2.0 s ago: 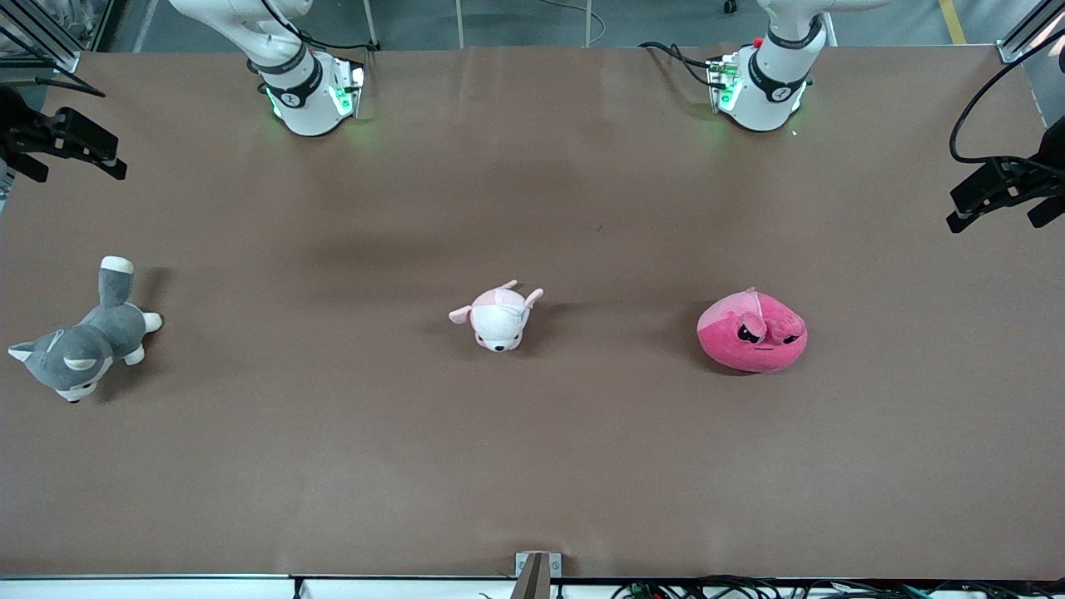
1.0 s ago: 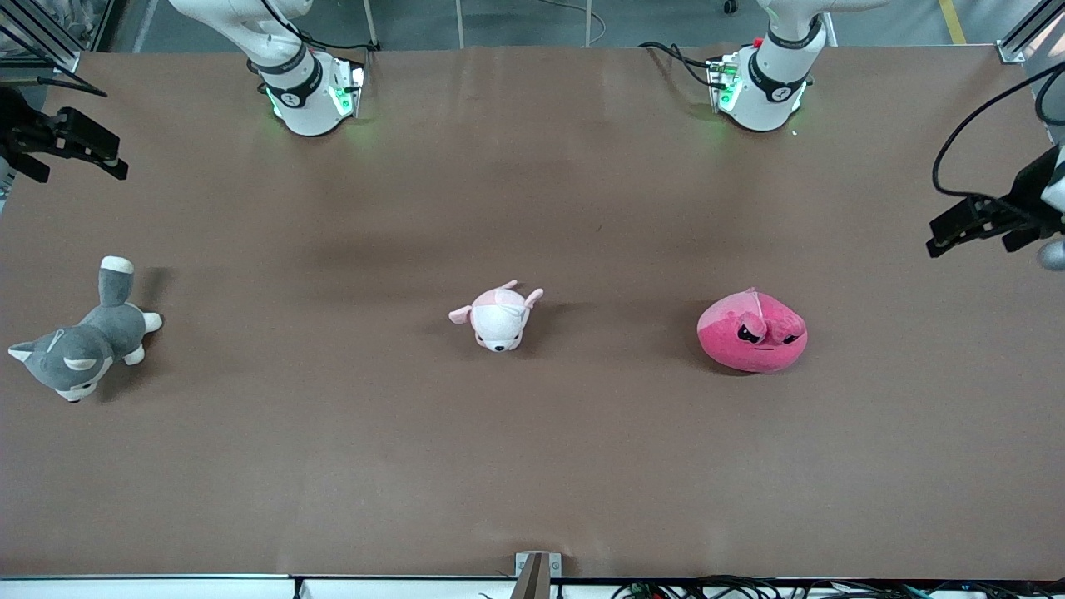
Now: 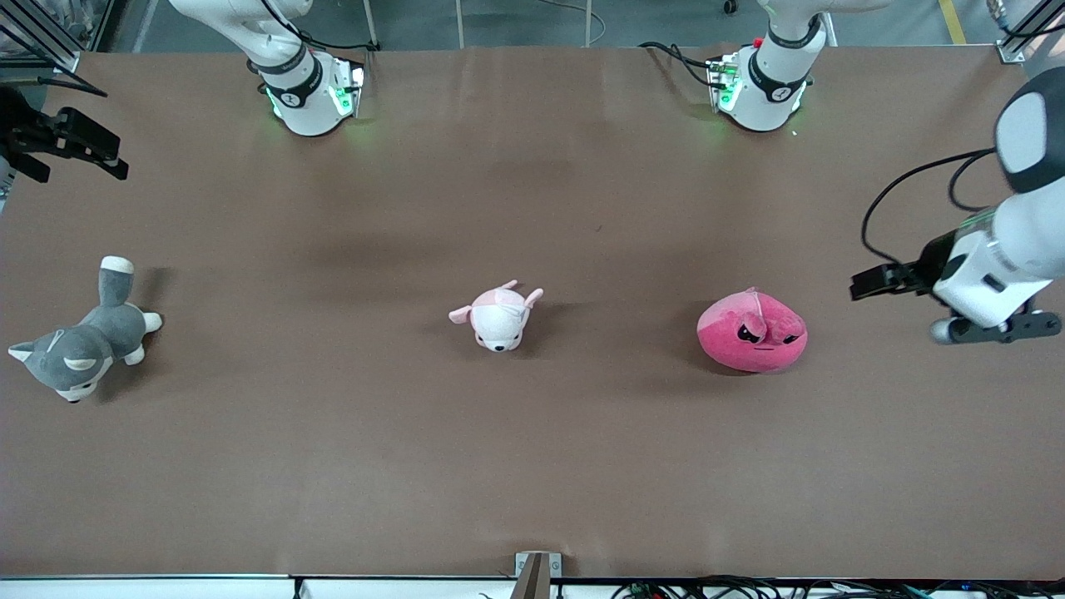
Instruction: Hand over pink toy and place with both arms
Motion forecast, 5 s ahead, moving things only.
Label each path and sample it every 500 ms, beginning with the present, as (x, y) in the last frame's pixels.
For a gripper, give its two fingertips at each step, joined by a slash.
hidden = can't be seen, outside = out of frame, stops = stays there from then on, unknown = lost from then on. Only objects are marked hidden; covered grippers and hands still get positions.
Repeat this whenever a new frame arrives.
bright pink round plush toy: (752, 331) (752, 331) (752, 331) (752, 331) (753, 331) (752, 334) (746, 342) (697, 347) (593, 344) (533, 328) (496, 317)
robot's left gripper: (852, 296)/(911, 291) (798, 344)/(850, 337) (788, 344)/(837, 337) (775, 338)/(822, 330) (776, 333)/(809, 328) (784, 331)/(795, 329) (784, 333)/(790, 332) (727, 327)/(732, 327) (608, 328)/(613, 328) (551, 301)/(556, 302) (489, 264)/(495, 265)
robot's right gripper: (50, 176)/(123, 173) (50, 176)/(123, 173) (50, 176)/(123, 173) (50, 176)/(123, 173) (50, 176)/(123, 173) (50, 176)/(123, 173) (39, 184)/(112, 183) (83, 251)/(148, 251) (132, 260)/(196, 267) (250, 267)/(301, 286) (351, 241)/(386, 278)

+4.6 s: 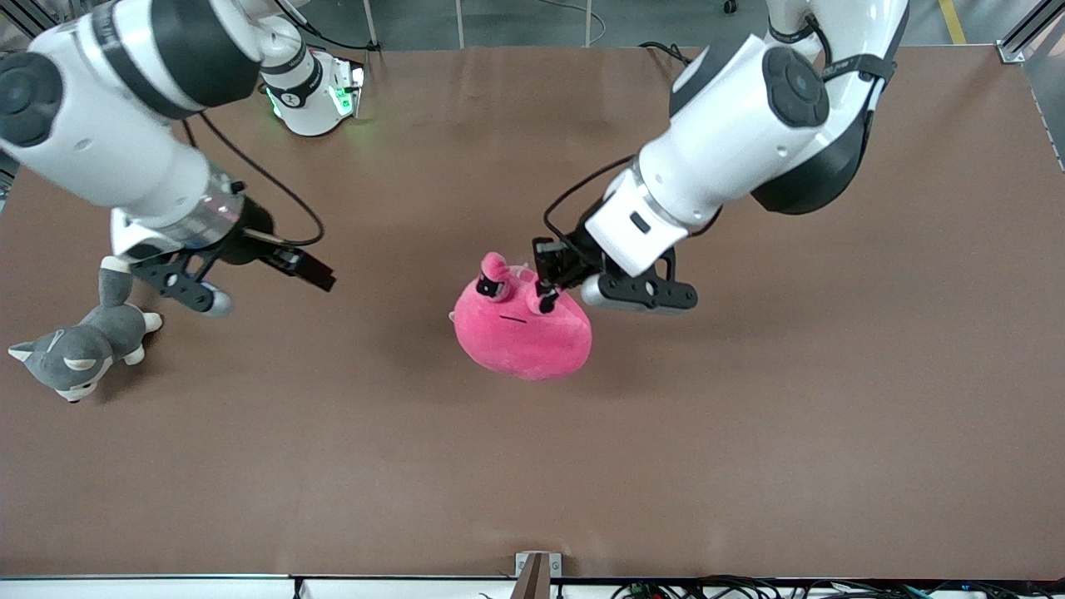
bright pink round plush toy: (522, 323) (486, 314) (450, 306) (436, 303) (437, 305) (440, 307) (443, 307) (442, 306) (440, 307) (421, 309) (355, 314)
robot's left gripper: (537, 290)/(543, 291) (473, 259)/(479, 260) (442, 263)/(448, 264) (441, 264)/(447, 265) (440, 265)/(446, 266) (439, 266)/(445, 267) (439, 266)/(445, 268) (436, 264)/(443, 265) (437, 264)/(443, 266) (417, 259)/(456, 267) (410, 250)/(471, 264)
robot's right gripper: (281, 261)/(329, 285) (356, 238)/(387, 279) (345, 227)/(382, 261) (369, 220)/(417, 245) (370, 228)/(415, 249) (379, 234)/(412, 250) (389, 243)/(406, 250) (398, 245)/(402, 247) (397, 246)/(401, 248) (394, 248)/(397, 250) (325, 281)/(329, 282)

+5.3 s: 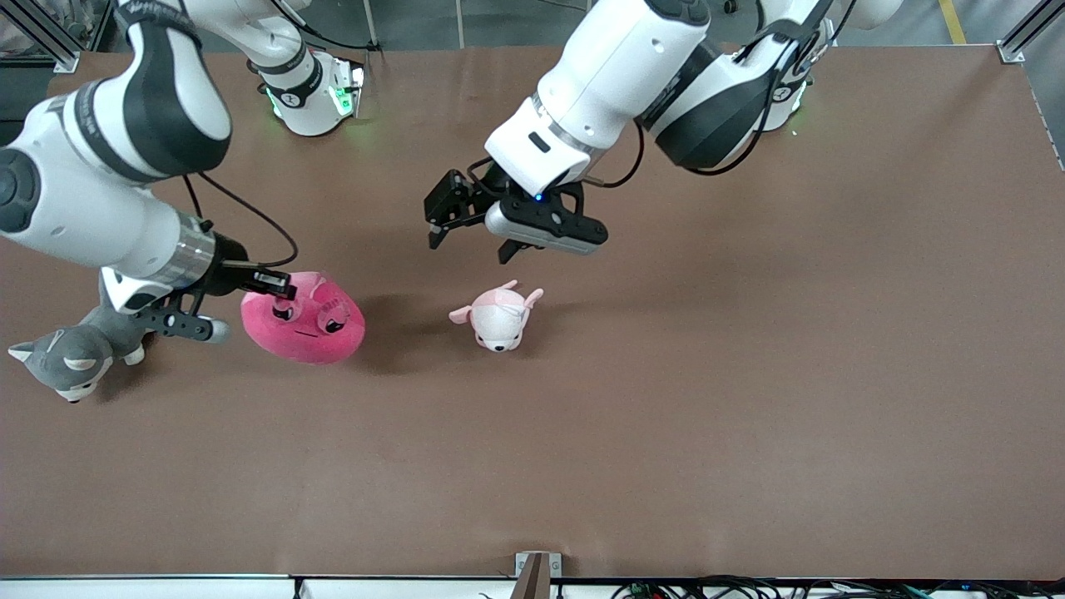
robot's left gripper: (433, 243)/(497, 257) (538, 226)/(607, 237) (662, 201)/(734, 207) (746, 236)/(814, 235) (780, 247)/(844, 242) (790, 252)/(853, 245) (815, 244)/(880, 236) (827, 248)/(892, 237) (858, 241)/(924, 229) (874, 235)/(941, 222) (888, 223)/(956, 209)
robot's right gripper: (288, 292)/(292, 293) (264, 289)/(268, 289) (267, 282)/(270, 282) (275, 294)/(280, 294) (254, 305)/(282, 306) (177, 313)/(228, 309) (100, 302)/(164, 296) (48, 289)/(116, 287) (50, 272)/(118, 270) (32, 207)/(103, 205) (30, 182)/(102, 180)

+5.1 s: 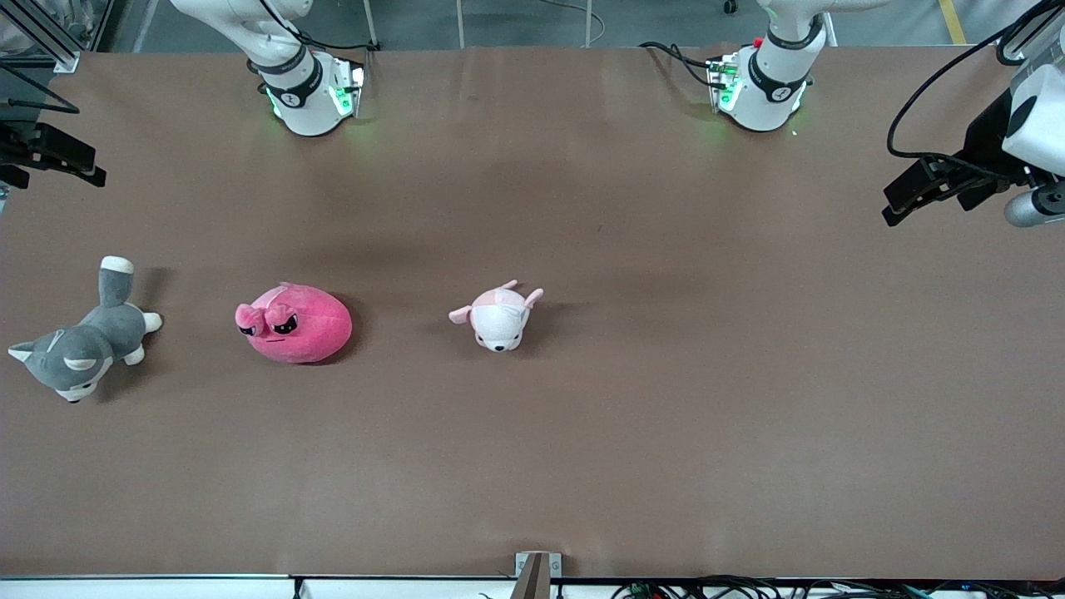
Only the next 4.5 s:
robot's left gripper: (888, 221)/(957, 207) (885, 220)/(953, 206) (884, 213)/(960, 212) (890, 201)/(963, 203) (930, 206)/(1000, 202) (907, 206)/(976, 201) (876, 205)/(948, 200) (892, 207)/(964, 201) stops
robot's right gripper: (29, 181)/(101, 179) (29, 177)/(101, 175) (33, 172)/(105, 169) (16, 154)/(91, 152) (30, 161)/(103, 159) stops

